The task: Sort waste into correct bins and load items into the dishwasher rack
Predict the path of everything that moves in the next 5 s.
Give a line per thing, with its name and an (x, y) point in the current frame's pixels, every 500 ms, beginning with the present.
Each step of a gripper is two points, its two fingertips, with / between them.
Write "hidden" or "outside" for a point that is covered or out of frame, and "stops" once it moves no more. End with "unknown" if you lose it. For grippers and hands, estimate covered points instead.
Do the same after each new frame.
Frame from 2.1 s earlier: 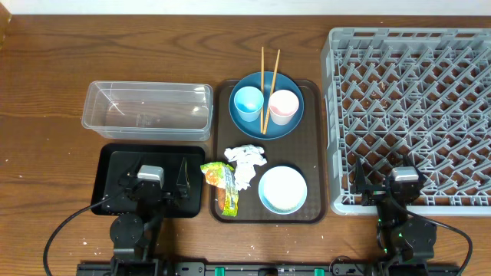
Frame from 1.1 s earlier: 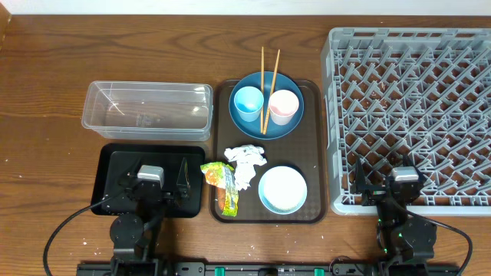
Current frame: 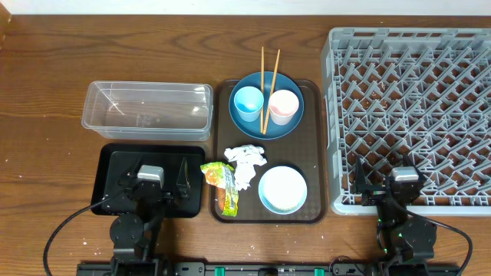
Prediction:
robot's left gripper: (145, 155)/(184, 159) (164, 157)/(198, 164) (175, 181)/(207, 185) (165, 202)/(201, 206) (174, 212)/(207, 202) (183, 196)/(207, 186) (196, 193)/(221, 189) (213, 192)/(235, 189) (218, 192)/(239, 189) (230, 189)/(231, 189) (229, 177)/(230, 177)

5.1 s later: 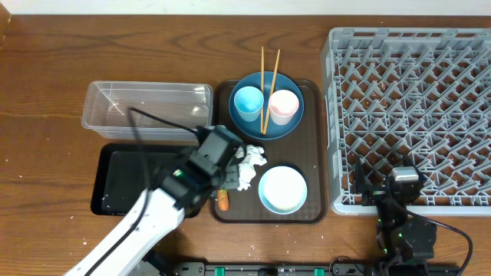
crumpled white napkin: (245, 163) (245, 163) (245, 163) (245, 163) (245, 163) (245, 163) (245, 163) (245, 163) (244, 163) (239, 165) (216, 149)
robot's left gripper: (223, 169)/(224, 169) (174, 122)/(175, 121) (151, 111)/(151, 111) (144, 114)/(160, 102) (185, 154)/(204, 144) (222, 164)/(242, 160) (230, 158)/(251, 156) (239, 156)/(245, 155) (239, 153)/(240, 153) (232, 157)/(233, 157) (233, 149)/(233, 149)

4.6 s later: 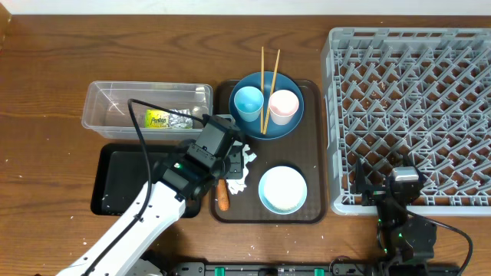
crumpled white napkin: (238, 166) (211, 145) (183, 125) (185, 117) stops
robot's left gripper: (232, 158)/(233, 158) (228, 138)/(229, 138) (171, 104)/(171, 103) (155, 109)/(176, 99) (179, 161)/(204, 152) (198, 196)/(224, 190) (213, 197)/(240, 192) (216, 196)/(246, 192) (215, 195)/(240, 192) (223, 193)/(233, 192) (224, 193)/(232, 192)

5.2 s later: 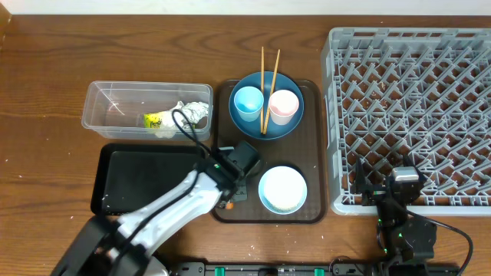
orange carrot: (225, 185) (184, 174) (166, 176) (148, 179) (144, 181) (141, 183) (141, 183) (143, 184) hidden hidden hidden
robot's left gripper: (223, 191)/(231, 190) (187, 177)/(194, 174) (152, 185)/(158, 179) (142, 191)/(149, 182) (137, 196)/(150, 183) (138, 175)/(138, 175) (153, 179)/(154, 178) (159, 189)/(159, 189) (155, 180)/(155, 180) (190, 178)/(191, 177) (253, 183)/(254, 183)

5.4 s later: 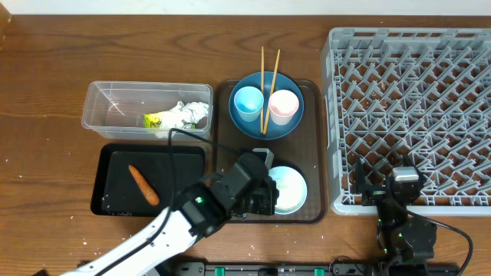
light blue bowl of rice: (282, 190) (282, 190) (282, 190) (275, 190) (256, 189) (242, 187) (239, 186) stops
robot's left gripper: (277, 194)/(278, 194) (259, 184)/(271, 184) (254, 187)/(263, 188) (253, 189)/(255, 189) (232, 188)/(233, 188) (212, 184)/(217, 184) (198, 179)/(213, 181) (240, 173)/(256, 174) (253, 186)/(268, 188) stops

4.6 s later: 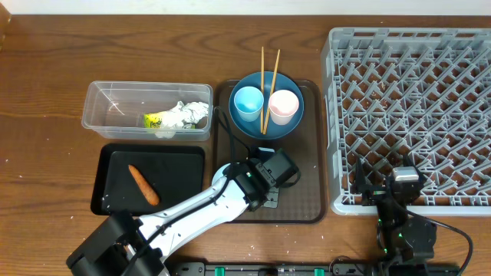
light blue bowl of rice: (236, 186) (236, 186) (236, 186) (236, 186) (236, 186) (235, 186) (234, 186) (234, 186) (231, 185) (229, 183) (223, 179)
robot's left gripper: (253, 190)/(267, 192) (256, 189)/(268, 191) (255, 190)/(267, 191) (253, 188)/(264, 189) (253, 190)/(263, 191) (252, 188)/(259, 189) (253, 187)/(257, 188) (254, 187)/(258, 187) (252, 189)/(253, 189) (255, 188)/(256, 188) (245, 182)/(246, 182)

